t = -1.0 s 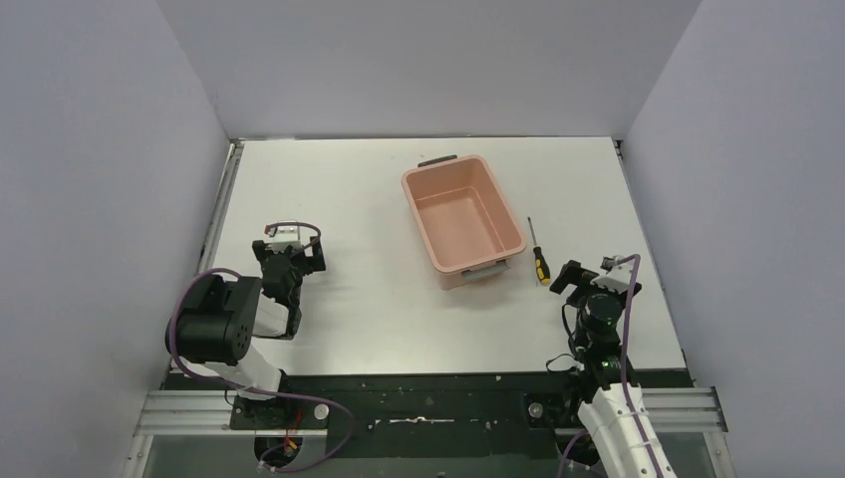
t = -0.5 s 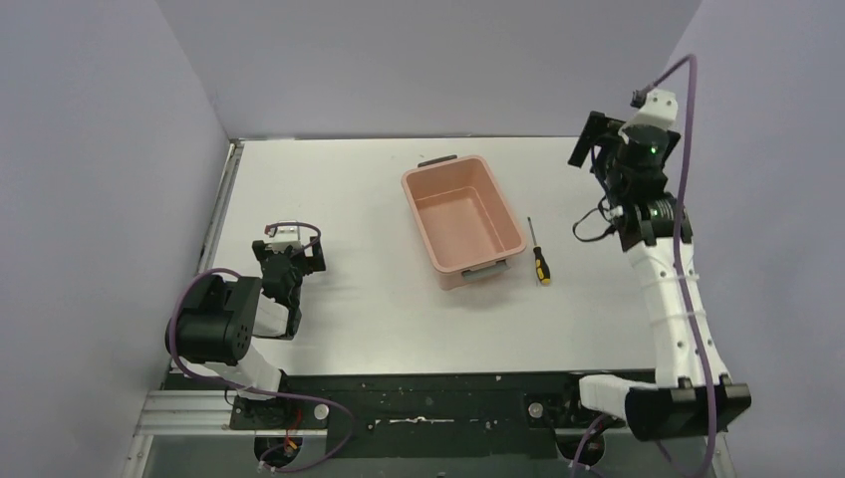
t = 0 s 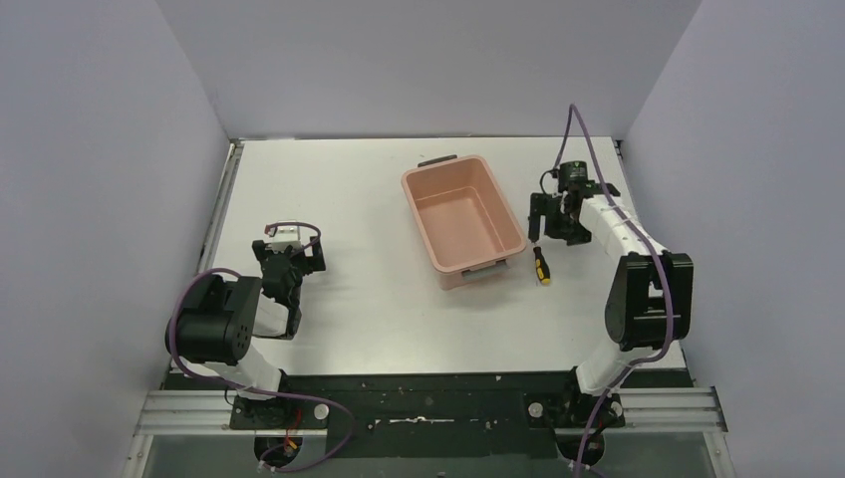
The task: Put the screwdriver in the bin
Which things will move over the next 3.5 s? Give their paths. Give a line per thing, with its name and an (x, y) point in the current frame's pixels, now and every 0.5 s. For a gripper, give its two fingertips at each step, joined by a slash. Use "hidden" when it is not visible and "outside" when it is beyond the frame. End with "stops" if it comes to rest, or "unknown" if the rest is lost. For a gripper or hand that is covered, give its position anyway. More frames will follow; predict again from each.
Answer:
yellow and black screwdriver: (539, 252) (539, 252) (486, 223) (450, 216) hidden (459, 239) stops
right gripper: (533, 239)/(585, 239) (539, 263)/(551, 263) (484, 234)/(497, 234) (447, 228)/(459, 225) (456, 251)/(476, 246) (465, 224)/(520, 217) (532, 221)/(607, 222) (539, 280)/(603, 280)

